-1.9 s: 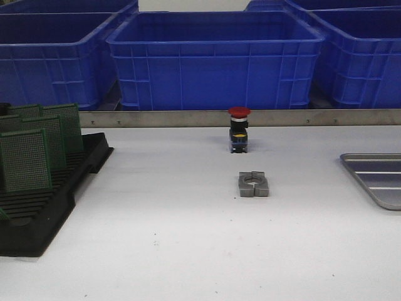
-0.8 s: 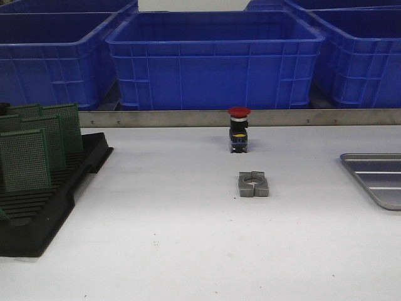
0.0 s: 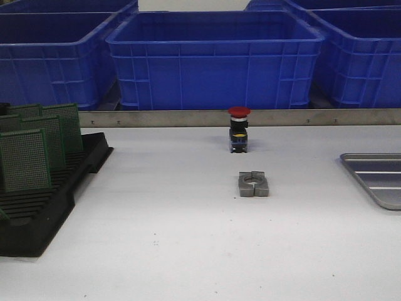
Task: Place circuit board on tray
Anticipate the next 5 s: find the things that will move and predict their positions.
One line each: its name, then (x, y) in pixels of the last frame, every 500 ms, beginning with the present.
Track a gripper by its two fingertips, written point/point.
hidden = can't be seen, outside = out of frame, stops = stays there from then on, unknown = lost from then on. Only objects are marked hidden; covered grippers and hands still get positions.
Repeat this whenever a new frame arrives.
green circuit board: (2, 213) (2, 213) (2, 213) (2, 211) (54, 150) (106, 88) (168, 98) (208, 113) stops
robot's left gripper: outside outside outside outside outside (109, 63)/(109, 63) (219, 58)/(219, 58) (233, 85)/(233, 85) stops
robot's right gripper: outside outside outside outside outside outside outside outside outside (385, 63)/outside (282, 114)/(293, 96)

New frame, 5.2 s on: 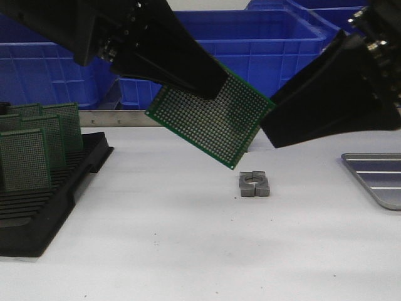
green circuit board: (210, 112) (243, 113) (276, 114) (321, 116) (396, 129) (397, 173) (395, 184) stops
green circuit board: (25, 161) (25, 161) (25, 161) (25, 161) (25, 161) (25, 161) (25, 161) (25, 161) (24, 161) (34, 146) (76, 122)
robot's left gripper: (233, 84)/(234, 84) (233, 84)/(234, 84) (216, 80)/(245, 79) (220, 55)/(251, 50) (220, 55)/(251, 50) (218, 54)/(249, 50) (140, 81)/(154, 98) (56, 118)/(57, 147) (46, 151)/(46, 177) (39, 149)/(38, 151) (86, 111)/(86, 111)
robot's right gripper: (260, 130)/(272, 112) (224, 121)/(228, 116) (227, 119)/(227, 119) (350, 119)/(351, 119) outside outside outside outside outside outside (393, 169)/outside

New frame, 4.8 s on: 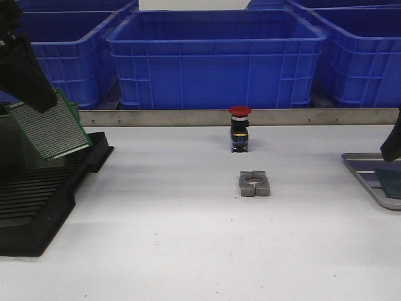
green circuit board: (50, 124) (114, 119) (156, 113) (165, 105) (163, 105) (174, 118) (247, 132) (339, 130) (395, 139) (395, 169) (395, 175)
robot's left gripper: (60, 115)/(60, 115) (132, 98)/(132, 98) (166, 85)/(166, 85) (166, 84)/(166, 84) (167, 84)/(167, 84) (167, 74)/(169, 85) (166, 72)/(170, 83) (167, 71)/(171, 82) (167, 71)/(171, 82) (167, 71)/(171, 82) (140, 74)/(140, 74)
robot's right gripper: outside (341, 179)/(373, 174) (229, 170)/(241, 149) (170, 136)/(193, 120) (172, 125)/(174, 123) (175, 129)/(175, 129) (244, 155)/(245, 156) (392, 133)/(393, 134) outside (400, 128)/outside outside

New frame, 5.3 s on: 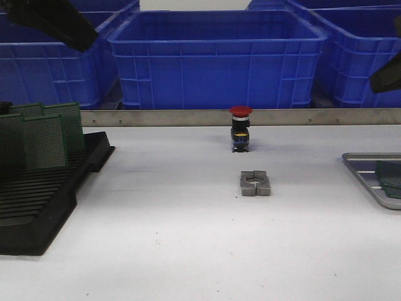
robot's left gripper: (97, 45)/(97, 45) outside outside outside outside outside outside outside stops
robot's right gripper: (383, 87)/(383, 87) outside outside outside outside outside outside outside outside outside outside

